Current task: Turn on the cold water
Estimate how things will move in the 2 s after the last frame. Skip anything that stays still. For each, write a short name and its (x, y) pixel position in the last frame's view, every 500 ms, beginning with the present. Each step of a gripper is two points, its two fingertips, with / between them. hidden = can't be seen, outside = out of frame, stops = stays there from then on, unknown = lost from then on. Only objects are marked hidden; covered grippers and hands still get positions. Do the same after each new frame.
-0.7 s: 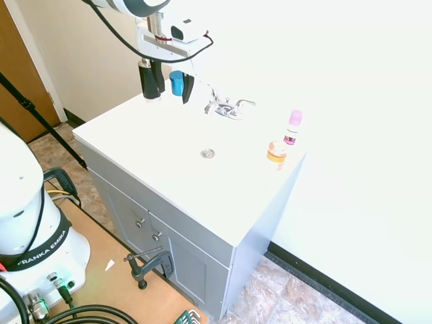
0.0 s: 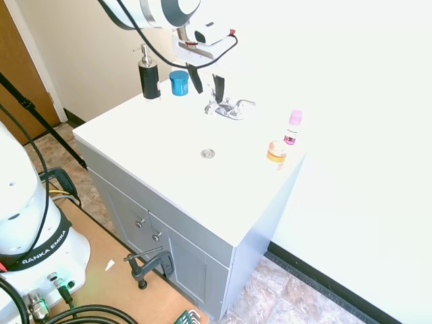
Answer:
gripper: (220, 93)/(203, 84) (249, 86)/(234, 79) (266, 90)/(251, 84) (268, 101)/(253, 94) (262, 105)/(248, 97)

